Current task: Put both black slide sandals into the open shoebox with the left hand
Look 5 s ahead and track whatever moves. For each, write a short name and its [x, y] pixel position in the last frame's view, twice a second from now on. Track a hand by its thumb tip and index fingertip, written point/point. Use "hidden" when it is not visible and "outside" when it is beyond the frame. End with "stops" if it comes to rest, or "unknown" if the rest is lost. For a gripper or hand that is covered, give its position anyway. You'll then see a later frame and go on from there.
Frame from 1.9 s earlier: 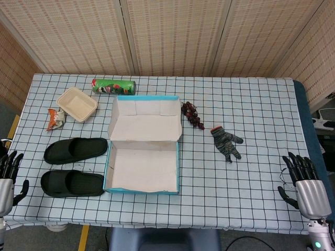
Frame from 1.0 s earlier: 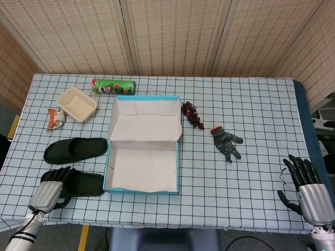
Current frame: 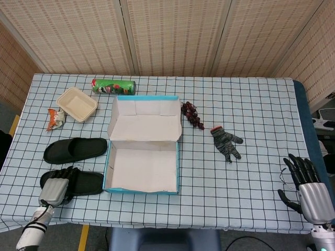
black slide sandal: [72, 183] [62, 176] [59, 163] [109, 166] [135, 159] [143, 155] [151, 153] [142, 154] [137, 154] [133, 157] [133, 162]
open turquoise shoebox: [144, 145] [144, 145] [144, 145] [144, 145] [144, 145] [143, 145] [142, 145] [141, 146] [139, 145] stops
left robot hand: [72, 194]/[80, 169] [62, 189]/[65, 165] [59, 178]/[60, 152] [99, 174]/[110, 153] [123, 165]/[135, 147] [132, 161]/[143, 143] [138, 160]/[150, 142] [131, 161]/[142, 142] [128, 162]/[139, 144] [126, 167]/[136, 148] [129, 174]/[140, 153]
right robot hand: [278, 190]/[284, 158] [279, 189]/[285, 158] [279, 190]/[284, 158] [279, 190]/[285, 158] [278, 189]/[283, 157] [277, 189]/[281, 158] [276, 190]/[279, 158] [275, 190]/[278, 159] [275, 191]/[278, 159] [274, 192]/[276, 160] [273, 192]/[275, 160]

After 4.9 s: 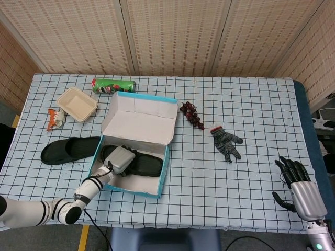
black slide sandal: [131, 162] [137, 164] [142, 165] stops
black slide sandal: [72, 150] [72, 150] [72, 150] [72, 150] [72, 150] [72, 150] [72, 150] [72, 149] [66, 142] [61, 135] [84, 150]
open turquoise shoebox: [135, 144] [140, 147] [144, 148] stops
left robot hand: [128, 174]/[138, 153] [132, 176]/[148, 152] [137, 176]/[156, 149] [120, 163]/[132, 134] [83, 157]/[86, 128] [67, 161]/[68, 133] [67, 163]/[67, 137] [65, 161]/[66, 138] [58, 156]/[59, 133] [52, 151]/[51, 126] [70, 165]/[77, 138]
right robot hand: [273, 192]/[275, 161] [274, 192]/[276, 160] [274, 192]/[277, 160] [274, 191]/[276, 158] [262, 186]/[261, 152] [255, 184]/[252, 150] [256, 184]/[252, 151] [257, 185]/[254, 152] [256, 186]/[253, 153] [254, 188]/[250, 155] [252, 189]/[248, 156]

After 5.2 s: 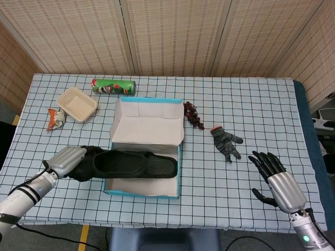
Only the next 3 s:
black slide sandal: [144, 165] [144, 165] [142, 165] [139, 164] [136, 162] [139, 159] [142, 157]
black slide sandal: [106, 164] [132, 179] [137, 183] [133, 183] [131, 184] [134, 182] [136, 180]
open turquoise shoebox: [145, 147] [145, 147] [144, 148] [142, 148] [138, 146] [141, 144] [145, 142]
left robot hand: [88, 178]/[103, 151] [108, 186]/[126, 162] [112, 189]/[130, 170] [112, 189]/[128, 170] [112, 188]/[128, 171] [114, 187]/[129, 169] [115, 186]/[129, 168]
right robot hand: [253, 189]/[249, 156] [256, 190]/[252, 157] [258, 192]/[255, 159] [259, 193]/[255, 160] stops

